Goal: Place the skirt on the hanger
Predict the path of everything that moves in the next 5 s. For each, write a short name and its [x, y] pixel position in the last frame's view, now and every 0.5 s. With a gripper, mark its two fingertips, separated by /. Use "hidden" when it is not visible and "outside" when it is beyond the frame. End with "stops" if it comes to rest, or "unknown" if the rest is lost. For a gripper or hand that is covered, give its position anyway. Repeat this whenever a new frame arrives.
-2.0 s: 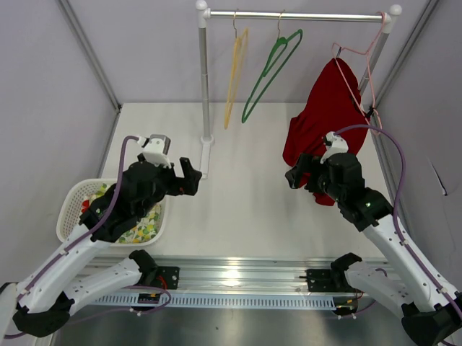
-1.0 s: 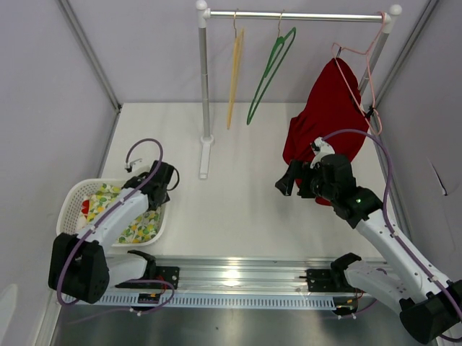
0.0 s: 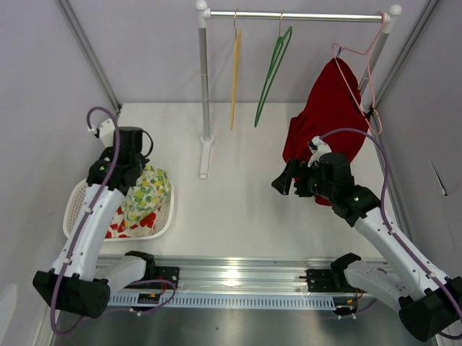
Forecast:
lemon-print skirt: [143, 192] [153, 146] [222, 177] [239, 205] [240, 208] [240, 208] [240, 208] [241, 204] [247, 179] [254, 159] [260, 147]
robot's left gripper: [133, 161]/[133, 161] [136, 118]/[136, 118] [209, 147]/[209, 147] [205, 181]/[222, 180] [204, 196]/[222, 194] [216, 185]/[236, 185] [222, 182]/[238, 182] [227, 179]/[227, 179] [219, 142]/[219, 142] [212, 130]/[212, 130] [216, 113]/[218, 113]
robot's right gripper: [274, 183]/[294, 183] [271, 177]/[292, 177] [278, 176]/[299, 176] [280, 178]/[301, 178] [265, 213]/[283, 210] [273, 203]/[291, 208] [268, 198]/[279, 204] [277, 195]/[277, 195] [305, 152]/[305, 152] [317, 127]/[317, 127] [316, 116]/[316, 116]

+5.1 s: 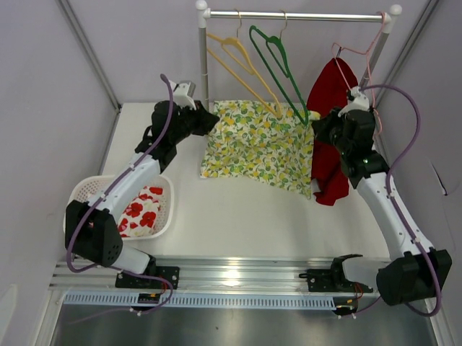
lemon-print skirt: [261, 146] [267, 191] [266, 192] [264, 193] [263, 193] [262, 196] [256, 202] [254, 200] [261, 188] [261, 192] [261, 192]
robot's left gripper: [216, 119]/[218, 119] [209, 185]/[209, 185] [215, 186]/[227, 185] [218, 198]/[230, 197] [216, 210]/[229, 210] [214, 209]/[214, 209] [201, 202]/[201, 202] [200, 202]/[200, 202] [204, 206]/[204, 206] [207, 213]/[209, 213] [201, 170]/[213, 169]
robot's right gripper: [315, 123]/[315, 123] [304, 188]/[304, 188] [301, 197]/[301, 197] [296, 205]/[302, 207] [296, 204]/[313, 210] [299, 202]/[319, 210] [298, 214]/[317, 224] [303, 213]/[305, 215] [317, 171]/[317, 171] [311, 181]/[325, 188] [310, 183]/[324, 190]

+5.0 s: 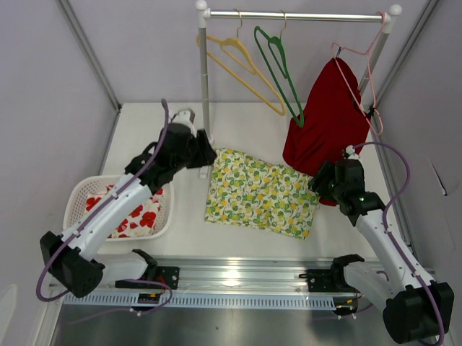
yellow hanger: [240, 69] [240, 70] [240, 70] [240, 70] [240, 70] [238, 70] [237, 70] [235, 69] [238, 67] [237, 65] [231, 74]
robot's left gripper: [203, 156]/[216, 155] [220, 78]/[243, 72] [236, 75]/[260, 70] [239, 65]/[257, 61] [241, 68]/[248, 67] [237, 66]/[247, 64] [230, 64]/[245, 62] [232, 59]/[241, 59] [240, 54]/[240, 54] [240, 46]/[240, 46] [234, 53]/[234, 53]

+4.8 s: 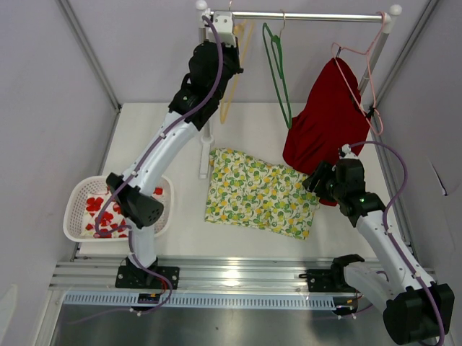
yellow hanger: [233, 65] [227, 86] [213, 138] [228, 199] [250, 218] [261, 228] [265, 231] [265, 229] [265, 229] [265, 228] [264, 223]
robot's left gripper: [236, 46]/[236, 46] [228, 72]/[228, 72] [211, 120]/[211, 120] [226, 186]/[226, 186] [252, 209]/[252, 209] [263, 220]/[263, 220] [264, 221]/[264, 221] [261, 217]/[261, 217] [262, 217]/[262, 217] [262, 215]/[262, 215] [260, 211]/[260, 211]
robot's right gripper: [304, 182]/[317, 188] [305, 183]/[317, 188] [308, 186]/[321, 191] [308, 188]/[321, 192] [303, 192]/[316, 195] [302, 209]/[313, 212] [301, 227]/[308, 230] [299, 231]/[308, 235] [298, 233]/[308, 238] [302, 230]/[303, 231] [307, 218]/[308, 219]

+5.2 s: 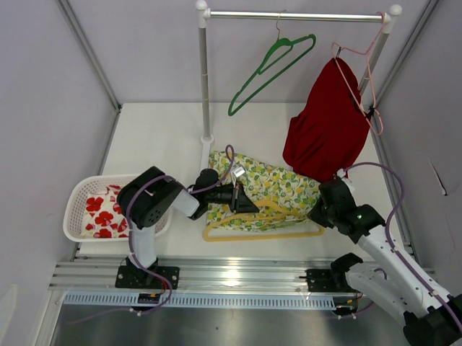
lemon-print skirt: [261, 193] [264, 197] [265, 195] [267, 195] [269, 196] [271, 200] [274, 194] stops
yellow hanger: [263, 221] [261, 217] [260, 214] [261, 214] [261, 213] [261, 210] [266, 201] stops
robot's left gripper: [259, 210]/[259, 210] [256, 205]/[256, 205] [254, 203]/[254, 203] [254, 203]/[254, 203] [254, 202]/[254, 202] [255, 201]/[255, 201] [261, 188]/[261, 188] [258, 189]/[258, 189] stops
robot's right gripper: [310, 214]/[311, 215] [318, 214]/[319, 215] [321, 211]/[322, 212] [322, 204]/[323, 204] [327, 199]/[328, 199] [332, 199]/[332, 199] [322, 208]/[325, 209] [302, 210]/[316, 215] [255, 212]/[269, 210] [233, 225]/[245, 220] [231, 230]/[240, 226]

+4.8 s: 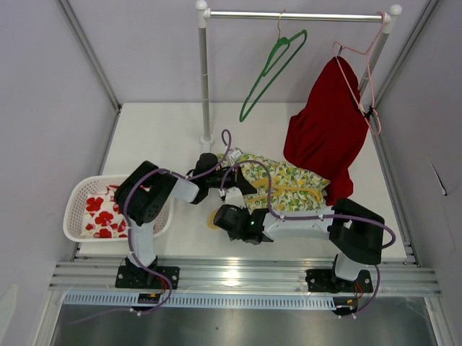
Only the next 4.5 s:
lemon-print skirt: [273, 193] [271, 193] [264, 198] [261, 203] [258, 205] [253, 205] [246, 205] [235, 202] [220, 196] [213, 187]
yellow hanger: [265, 202] [265, 200] [263, 193] [260, 195] [257, 193] [251, 188] [245, 181] [236, 174] [225, 166] [215, 156]
robot's left gripper: [256, 191]/[256, 191] [257, 191]/[257, 191] [259, 186]/[259, 186] [256, 184]/[256, 184] [255, 183]/[255, 183] [250, 174]/[250, 174] [243, 168]/[243, 168] [231, 163]/[231, 163] [221, 157]/[221, 157] [215, 147]/[215, 147]
robot's right gripper: [232, 229]/[241, 225] [235, 228]/[235, 228] [221, 242]/[221, 242] [218, 251]/[218, 251] [223, 258]/[223, 258] [218, 260]/[218, 260] [216, 260]/[216, 260] [210, 258]/[212, 256] [215, 218]/[235, 205] [282, 170]/[303, 169]

